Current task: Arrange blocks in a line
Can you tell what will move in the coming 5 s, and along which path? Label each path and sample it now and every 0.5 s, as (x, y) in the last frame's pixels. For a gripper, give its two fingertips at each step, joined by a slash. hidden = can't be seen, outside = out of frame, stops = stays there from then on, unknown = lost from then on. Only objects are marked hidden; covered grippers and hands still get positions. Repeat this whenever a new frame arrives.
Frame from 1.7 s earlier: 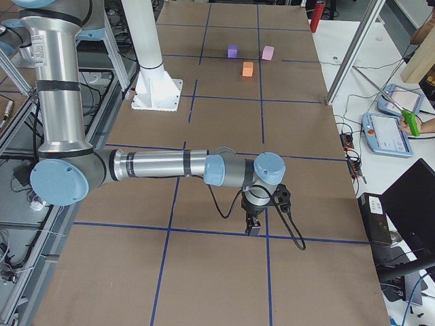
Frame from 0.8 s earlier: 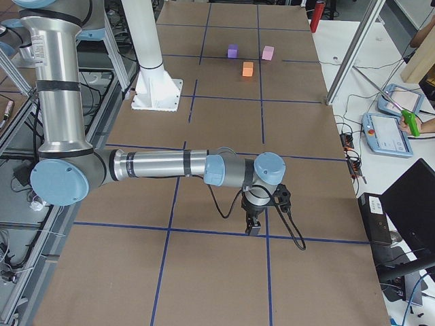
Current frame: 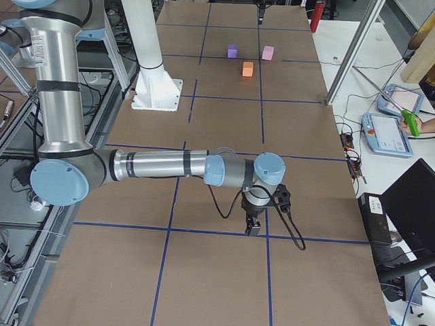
orange block: (247, 69) (247, 69) (247, 69) (247, 69) (247, 69) (247, 69) (248, 68) (251, 60) (252, 47) (250, 33) (251, 37)
right gripper: (260, 24)/(260, 20) (252, 52)/(252, 47) (251, 60)/(251, 55) (251, 67)/(250, 61) (249, 71)/(248, 64) (250, 73)/(249, 67) (250, 72)/(250, 67) (253, 63)/(253, 58) (253, 50)/(253, 45) (251, 35)/(251, 31) (253, 40)/(253, 35)

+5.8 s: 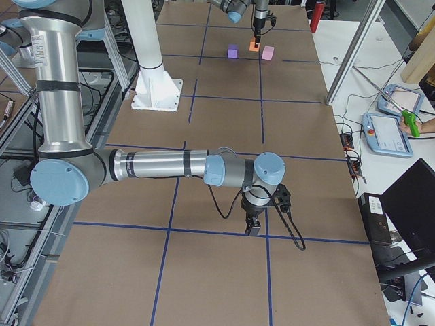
orange block: (254, 45) (253, 46) (250, 49) (249, 50) stops
right gripper: (256, 48)/(256, 43) (255, 50)/(254, 45) (252, 52)/(252, 47) (251, 53)/(251, 48) (251, 54)/(251, 49) (250, 55)/(250, 50) (253, 37)/(253, 31) (256, 16)/(256, 11) (258, 6)/(258, 1) outside outside

